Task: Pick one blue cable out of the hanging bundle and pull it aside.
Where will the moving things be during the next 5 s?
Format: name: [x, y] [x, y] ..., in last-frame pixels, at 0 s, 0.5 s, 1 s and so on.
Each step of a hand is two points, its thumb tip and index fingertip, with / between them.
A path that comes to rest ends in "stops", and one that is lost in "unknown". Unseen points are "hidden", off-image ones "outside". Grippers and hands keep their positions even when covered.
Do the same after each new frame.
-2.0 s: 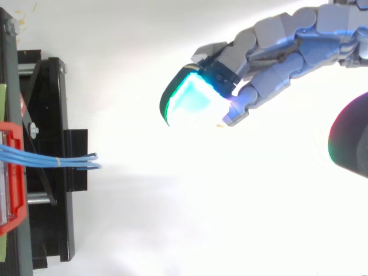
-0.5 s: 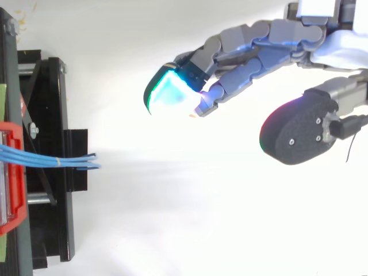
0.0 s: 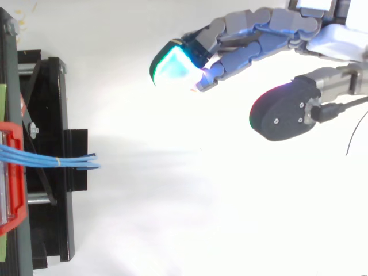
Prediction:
single blue cable: [47, 158] [47, 158] [47, 158] [47, 158] [47, 159] [47, 160] [47, 162] [49, 164] [52, 165] [57, 166] [57, 171]
bundle of blue cables: [47, 162] [47, 162] [47, 162] [47, 162] [47, 163] [47, 164] [46, 166] [47, 167] [49, 168] [53, 169] [53, 174]
robot hand with glowing fingertips: [249, 118]/[164, 88] [194, 122]/[137, 85] [133, 144]/[92, 112] [119, 168]/[84, 142] [108, 182]/[78, 159] [99, 190]/[74, 167] [91, 198]/[71, 176] [87, 212]/[66, 186] [82, 216]/[60, 186] [76, 212]/[54, 182] [80, 217]/[63, 191]

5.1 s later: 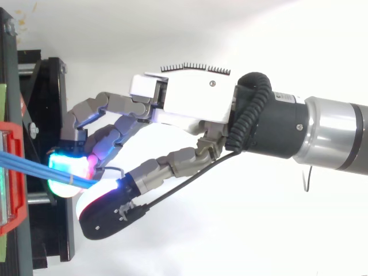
single blue cable: [57, 171] [57, 170] [58, 167] [60, 169] [65, 169] [66, 162] [63, 162] [64, 162] [66, 161] [63, 158] [66, 159]
bundle of blue cables: [53, 175] [54, 174] [56, 171] [57, 173] [58, 178] [59, 177] [58, 170] [58, 172] [60, 171] [59, 169] [60, 172]
robot hand with glowing fingertips: [81, 218]/[65, 193] [83, 216]/[74, 194] [76, 202]/[77, 192] [79, 207]/[80, 191] [90, 217]/[84, 191] [91, 211]/[85, 192] [74, 188]/[85, 190] [74, 194]/[86, 190] [91, 212]/[83, 189] [70, 174]/[83, 184] [77, 191]/[86, 183]

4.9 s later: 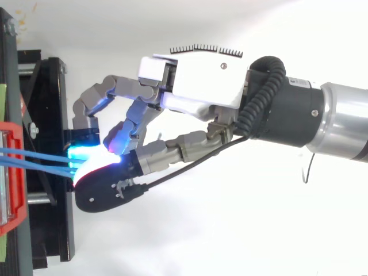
single blue cable: [66, 159] [68, 156] [67, 155] [67, 154] [68, 154] [69, 152] [70, 146] [71, 143] [72, 140] [70, 134] [71, 135]
bundle of blue cables: [60, 171] [62, 175] [61, 173] [60, 171] [61, 172] [61, 169] [59, 165] [56, 168] [53, 170] [47, 167] [53, 169]
robot hand with glowing fingertips: [75, 188]/[86, 183] [86, 204]/[86, 184] [84, 199]/[85, 183] [81, 195]/[84, 183] [82, 197]/[85, 183] [87, 192]/[86, 179] [79, 174]/[88, 172] [88, 181]/[93, 167] [93, 181]/[96, 163] [81, 147]/[92, 161] [82, 156]/[97, 159]

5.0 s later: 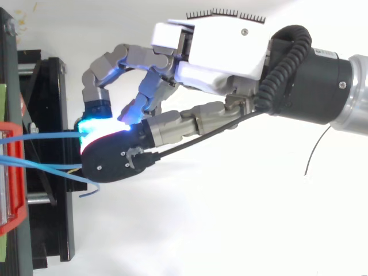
single blue cable: [71, 135] [71, 133] [75, 137] [79, 129] [81, 125] stops
bundle of blue cables: [53, 169] [49, 166] stops
robot hand with glowing fingertips: [82, 156]/[97, 159] [82, 155]/[97, 158] [105, 153]/[119, 157] [137, 137]/[146, 142] [149, 130]/[157, 136] stops

